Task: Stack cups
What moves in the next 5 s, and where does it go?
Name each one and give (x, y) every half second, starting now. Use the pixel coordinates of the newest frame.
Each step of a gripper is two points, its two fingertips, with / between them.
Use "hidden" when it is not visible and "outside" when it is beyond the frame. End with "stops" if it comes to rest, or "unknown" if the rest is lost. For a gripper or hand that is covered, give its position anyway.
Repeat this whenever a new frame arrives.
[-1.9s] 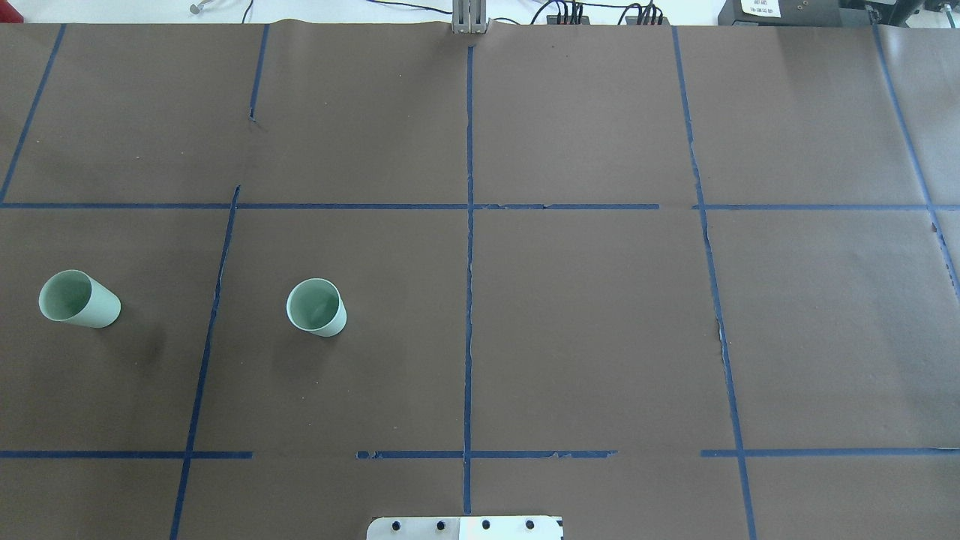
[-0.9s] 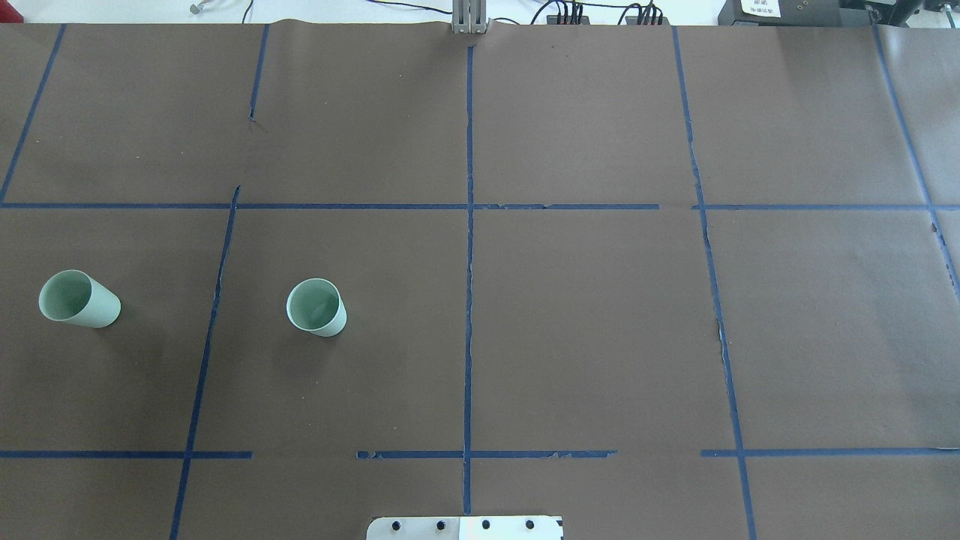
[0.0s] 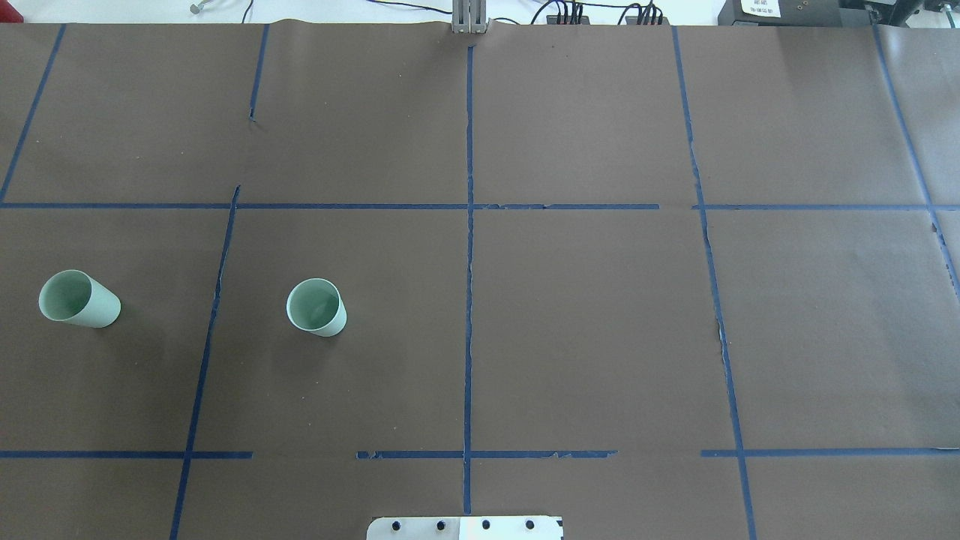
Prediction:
light green cup: (79, 299) (79, 299) (79, 299) (80, 298) (83, 297) (85, 295) (82, 288) (108, 256) (205, 263) (272, 267) (289, 270)
robot's left gripper: outside outside/(23, 278) outside/(52, 283) (19, 295)/(72, 295) (33, 304)/(75, 304) (64, 297)/(67, 297) (51, 284)/(53, 284) (83, 258)/(85, 258) (196, 286)/(198, 285) (248, 273)/(251, 273) (264, 279)/(267, 279)

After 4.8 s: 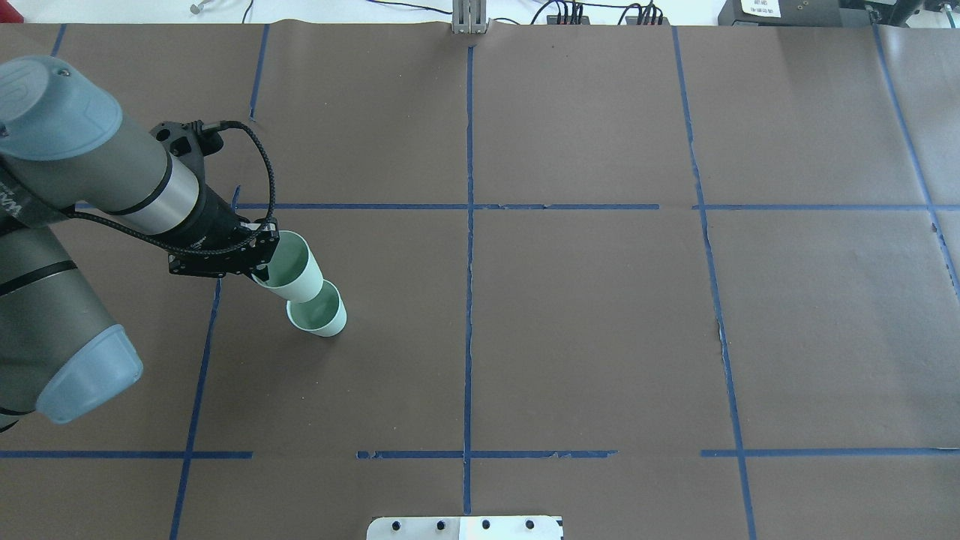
light green cup: (286, 267) (293, 276) (299, 285) (307, 296) (314, 303) stops
robot's left gripper: (263, 276)/(265, 276) (266, 284)/(269, 284) (275, 297)/(277, 297) (275, 299)/(287, 296) (236, 282)/(294, 270) (120, 200)/(185, 200) outside/(9, 185) outside outside outside outside

